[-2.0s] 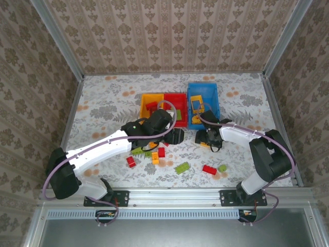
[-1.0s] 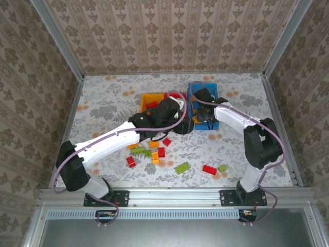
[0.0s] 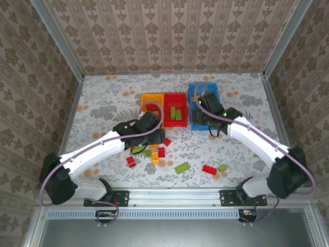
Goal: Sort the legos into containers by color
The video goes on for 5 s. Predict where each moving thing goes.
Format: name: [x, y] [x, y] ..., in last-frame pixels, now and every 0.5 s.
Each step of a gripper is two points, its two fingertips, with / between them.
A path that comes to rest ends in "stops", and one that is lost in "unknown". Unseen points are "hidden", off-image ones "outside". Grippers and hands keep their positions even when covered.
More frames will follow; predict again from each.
red lego brick: [131, 162] [131, 162] [131, 162] hidden [152, 117] [150, 118] [149, 119] [148, 119] hidden [148, 119] [148, 119]
robot's left gripper: [151, 137]/[162, 136] [124, 163]/[137, 159] [128, 164]/[136, 161] [132, 144]/[137, 142] [147, 115]/[152, 114] [148, 115]/[153, 115] [147, 116]/[156, 116] [142, 115]/[151, 114] [153, 142]/[161, 144] [151, 144]/[160, 149] [150, 147]/[158, 152]
robot's right gripper: [196, 116]/[207, 116] [158, 159]/[166, 150] [155, 159]/[163, 149] [159, 146]/[169, 137] [162, 116]/[175, 112] [156, 116]/[168, 112] [155, 117]/[166, 113] [168, 136]/[179, 129] [183, 158]/[194, 155] [179, 161]/[191, 167] [176, 160]/[185, 169]

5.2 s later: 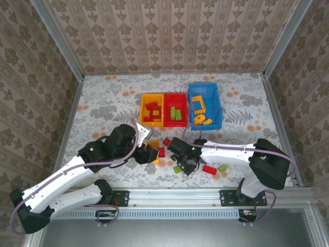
wide green lego brick: [180, 168] [181, 168] [179, 167] [175, 141] [172, 118] [174, 109] [171, 109] stops
robot's left gripper: [150, 147]/[158, 152] [151, 147]/[158, 152] [152, 149]/[159, 155] [150, 147]/[157, 152] [150, 117]/[158, 119] [155, 113]/[163, 114] [155, 114]/[164, 114] [145, 124]/[154, 124] [143, 138]/[152, 136] [196, 145]/[204, 151] [206, 155]/[214, 164]
robot's right gripper: [176, 160]/[185, 169] [179, 159]/[188, 169] [176, 162]/[182, 169] [176, 156]/[181, 160] [173, 111]/[178, 113] [171, 103]/[176, 104] [168, 103]/[177, 105] [175, 104]/[186, 105] [185, 131]/[196, 129] [228, 122]/[241, 128] [240, 117]/[253, 125]

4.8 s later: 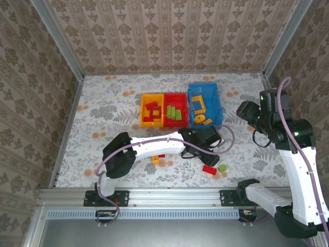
long red lego brick: [209, 169] hidden [210, 169] [211, 169] [205, 164] hidden [150, 110] [150, 110] [148, 111] stops
robot's left gripper: [206, 153]/[214, 161] [206, 161]/[210, 174] [208, 162]/[209, 176] [209, 167]/[210, 173] [191, 146]/[193, 150] [149, 116]/[153, 116] [147, 104]/[151, 105] [145, 106]/[150, 107] [145, 105]/[152, 108] [141, 102]/[149, 103] [113, 137]/[123, 135]
robot's right gripper: [243, 109]/[255, 117] [238, 119]/[251, 128] [236, 122]/[250, 131] [234, 123]/[247, 132] [228, 120]/[240, 125] [186, 121]/[198, 121] [172, 116]/[182, 115] [174, 116]/[184, 116] [174, 115]/[185, 115] [172, 131]/[183, 128] [155, 151]/[165, 140]

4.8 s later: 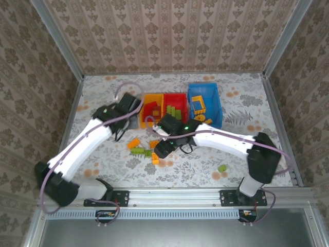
rounded orange lego brick: [154, 144] [154, 144] [154, 144] [154, 144] hidden [211, 114] [212, 116] hidden [212, 115] stops
robot's left gripper: [122, 121]/[132, 120] [110, 140]/[121, 136] [112, 140]/[123, 137] [117, 139]/[127, 137] [154, 124]/[164, 126] [177, 118]/[186, 121] [176, 120]/[186, 124] [168, 126]/[178, 130] [157, 138]/[167, 142] [162, 139]/[170, 143] [163, 138]/[167, 140]
robot's right gripper: [159, 152]/[169, 142] [150, 146]/[163, 138] [148, 145]/[161, 141] [151, 143]/[159, 141] [185, 119]/[194, 119] [206, 111]/[214, 113] [201, 111]/[212, 114] [200, 106]/[212, 108] [186, 147]/[198, 144] stops

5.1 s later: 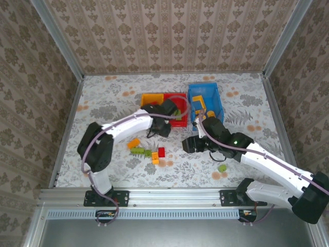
rectangular orange lego brick: [134, 143] [134, 143] [134, 143] [134, 143] [134, 143] [133, 143] [136, 141] [142, 136] [149, 130] [170, 121] [191, 112]
long narrow green lego brick: [137, 151] [137, 151] [137, 151] [137, 151] [137, 151] [135, 152] [130, 153] stops
robot's left gripper: [160, 131]/[165, 133] [149, 110]/[154, 110] [148, 114]/[157, 114] [132, 112]/[142, 110] [102, 139]/[113, 135] [99, 142]/[110, 138] [97, 142]/[109, 138] [98, 143]/[109, 138] [116, 137]/[126, 134] [165, 119]/[175, 120] [184, 109]/[193, 111]
robot's right gripper: [184, 144]/[195, 141] [171, 133]/[182, 128] [169, 134]/[182, 129] [150, 143]/[161, 134] [137, 145]/[147, 136] [145, 148]/[153, 139] [135, 147]/[144, 137] [135, 142]/[139, 138] [151, 139]/[155, 135] [201, 107]/[207, 107] [202, 97]/[208, 98]

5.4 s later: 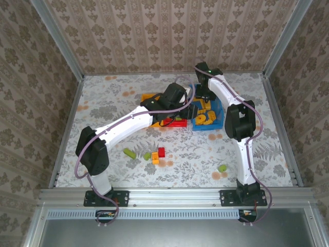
short red lego block: [161, 152] [161, 152] [161, 152] [160, 149] [156, 131] [150, 113] [153, 114] [155, 113] stops
robot's left gripper: [185, 110]/[195, 112] [178, 117]/[188, 120] [156, 145]/[168, 147] [156, 150]/[165, 151] [159, 139]/[164, 139] [147, 110]/[152, 110] [147, 115]/[156, 115] [135, 115]/[146, 114] [115, 136]/[126, 133] [113, 139]/[124, 136] [133, 135]/[144, 134]
robot's right gripper: [201, 98]/[210, 99] [197, 97]/[206, 98] [178, 140]/[189, 136] [178, 153]/[187, 149] [178, 151]/[188, 147] [172, 128]/[184, 123] [174, 128]/[186, 124] [158, 150]/[169, 140] [151, 167]/[165, 158] [154, 162]/[161, 159] [177, 146]/[183, 145]

